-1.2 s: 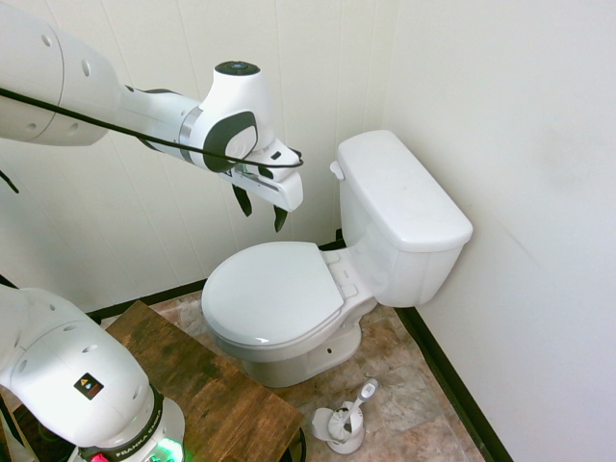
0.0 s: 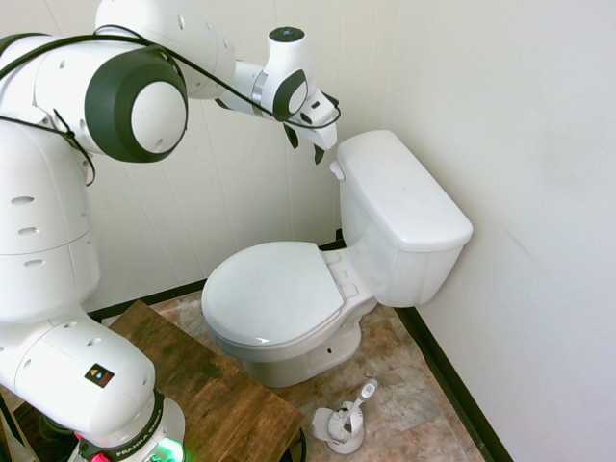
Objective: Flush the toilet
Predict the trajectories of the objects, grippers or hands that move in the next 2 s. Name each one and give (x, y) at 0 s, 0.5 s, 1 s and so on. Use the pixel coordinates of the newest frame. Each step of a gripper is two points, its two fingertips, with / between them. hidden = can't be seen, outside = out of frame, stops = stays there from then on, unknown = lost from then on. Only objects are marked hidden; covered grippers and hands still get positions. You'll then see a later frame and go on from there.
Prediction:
robot gripper: (295, 149)/(317, 165) (307, 154)/(322, 164) (319, 158)/(327, 162) (329, 164)/(332, 165) (335, 174)/(338, 175)

